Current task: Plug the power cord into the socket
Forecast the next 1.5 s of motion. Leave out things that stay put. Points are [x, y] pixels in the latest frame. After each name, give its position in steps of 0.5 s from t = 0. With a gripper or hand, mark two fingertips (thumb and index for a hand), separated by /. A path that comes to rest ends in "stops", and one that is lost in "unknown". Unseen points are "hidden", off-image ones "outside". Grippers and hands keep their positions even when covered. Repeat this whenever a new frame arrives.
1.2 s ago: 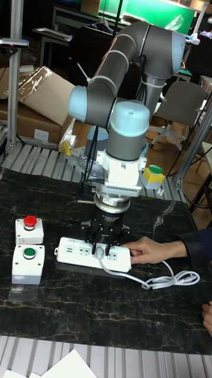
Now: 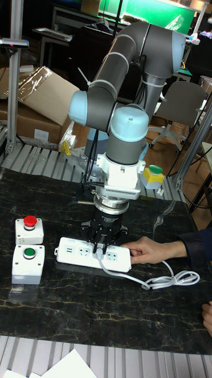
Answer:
white power strip: [94, 254] [94, 254] [96, 256] [98, 258]
grey power cord plug: [100, 253] [99, 254] [102, 255] [104, 257]
black robot gripper: [94, 253]/[104, 254] [94, 254]/[104, 255] [93, 244]/[103, 245] [93, 233]/[103, 234]
human hand on the left: [131, 261]/[121, 246] [131, 261]/[121, 246] [133, 261]/[123, 247] [135, 261]/[125, 247]

